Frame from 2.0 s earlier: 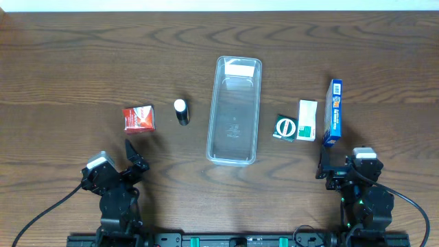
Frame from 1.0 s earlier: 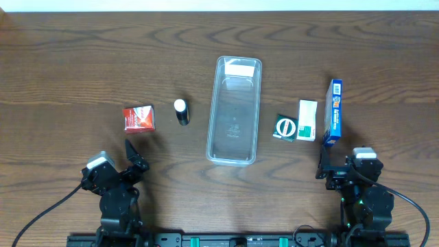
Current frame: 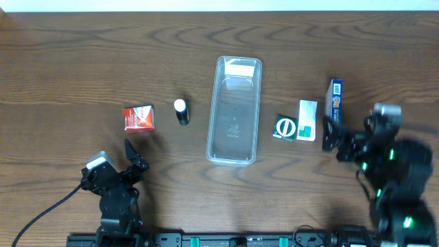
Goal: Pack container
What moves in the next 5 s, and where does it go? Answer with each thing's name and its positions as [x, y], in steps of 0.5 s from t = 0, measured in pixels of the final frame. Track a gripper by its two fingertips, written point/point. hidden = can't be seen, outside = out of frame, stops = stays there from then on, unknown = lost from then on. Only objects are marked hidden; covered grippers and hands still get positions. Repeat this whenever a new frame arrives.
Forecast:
blue KoolFever box: [333, 113] [333, 113] [333, 113] [332, 108] [315, 85] [295, 68] [256, 79] [242, 88] [243, 101] [241, 108] [235, 110]
robot's right gripper: [326, 116]/[362, 118] [324, 100]/[357, 105] [326, 109]/[351, 113] [331, 113]/[340, 115] [340, 89]/[340, 89] [292, 68]/[292, 68] [246, 80]/[246, 80] [239, 70]/[252, 78] [250, 81]/[250, 81] [252, 92]/[252, 92] [224, 91]/[224, 91]

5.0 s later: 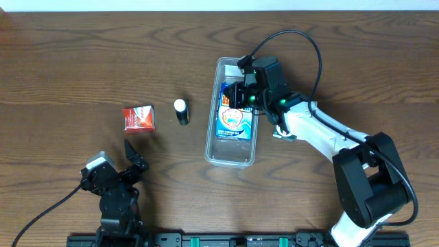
blue KoolFever box: [235, 110] [237, 110] [241, 111] [241, 111] [241, 106] [240, 100] [239, 93] stops
robot's right gripper: [224, 91]/[224, 91] [221, 120]/[221, 120] [230, 131]/[230, 131] [232, 144]/[232, 144] [235, 141]/[235, 141] [235, 140]/[235, 140] [235, 119]/[235, 119] [245, 105]/[259, 98] [301, 99]/[331, 107] [298, 115]/[319, 121] [305, 118]/[315, 121]

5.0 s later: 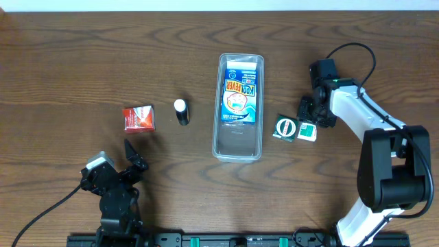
white and green box: [309, 121] [308, 94] [250, 79] [241, 82] [234, 84] [232, 84] [230, 83] [231, 84] stops
robot's right gripper: [305, 118]/[315, 121] [302, 91]/[313, 94] [244, 77]/[255, 77] [226, 76]/[241, 78] [235, 84]/[238, 84] [245, 86]/[245, 86] [235, 84]/[236, 84] [234, 87]/[244, 85] [273, 90]/[299, 88] [283, 120]/[309, 124] [275, 126]/[299, 133]

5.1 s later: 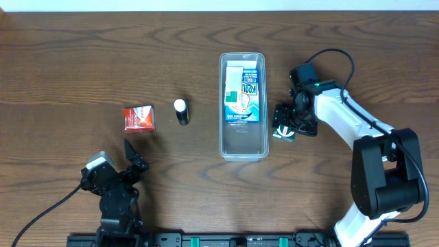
dark green box with white ring: [285, 128] [287, 129] [292, 130] [285, 117] [259, 91] [249, 89] [251, 92] stops
robot's right gripper: [274, 125]/[298, 131] [279, 124]/[301, 130] [282, 130]/[300, 134] [281, 108]/[301, 110] [244, 86]/[263, 84] [240, 83]/[258, 82] [242, 86]/[262, 85] [242, 86]/[263, 84] [241, 85]/[264, 83] [251, 81]/[251, 81] [243, 90]/[243, 90]

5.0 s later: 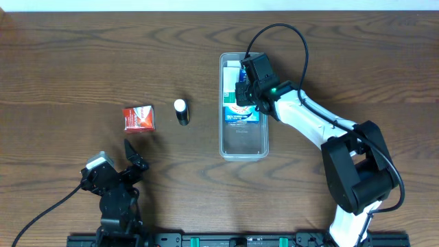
robot's left gripper: [92, 158]/[125, 141] [92, 158]/[125, 141] [92, 158]/[125, 141] [96, 155]/[129, 139] [88, 128]/[126, 111] [101, 117]/[135, 105] [117, 118]/[147, 113] [124, 119]/[151, 118] [125, 121]/[151, 119] [115, 113]/[146, 110] [114, 115]/[147, 110]
robot's right gripper: [243, 90]/[243, 90] [255, 74]/[266, 74] [327, 81]/[358, 98] [331, 87]/[362, 106] stops

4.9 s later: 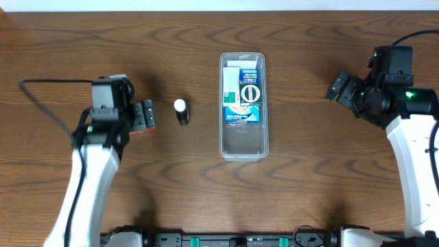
clear plastic container: [244, 106] [244, 106] [244, 106] [244, 106] [244, 106] [244, 106] [251, 112] [256, 117] stops
blue KoolFever box: [242, 92] [242, 92] [242, 92] [242, 92] [242, 92] [242, 92] [254, 98] [264, 105] stops
white and green box: [231, 86] [231, 86] [231, 86] [231, 86] [231, 86] [231, 86] [244, 90] [256, 95] stops
dark green box with white ring: [251, 94] [251, 94] [251, 94] [251, 94] [251, 94] [251, 94] [261, 102] [271, 110] stops
red and white box: [139, 120] [139, 120] hidden hidden [211, 118] hidden [246, 149] stops
robot's left gripper: [110, 112]/[145, 108] [122, 121]/[153, 116] [127, 125]/[152, 121] [122, 114]/[149, 111] [193, 115]/[221, 121] [234, 127]/[259, 131] [233, 137]/[260, 138] [235, 137]/[267, 139] [241, 128]/[273, 133] [221, 102]/[245, 114] [224, 106]/[240, 117]

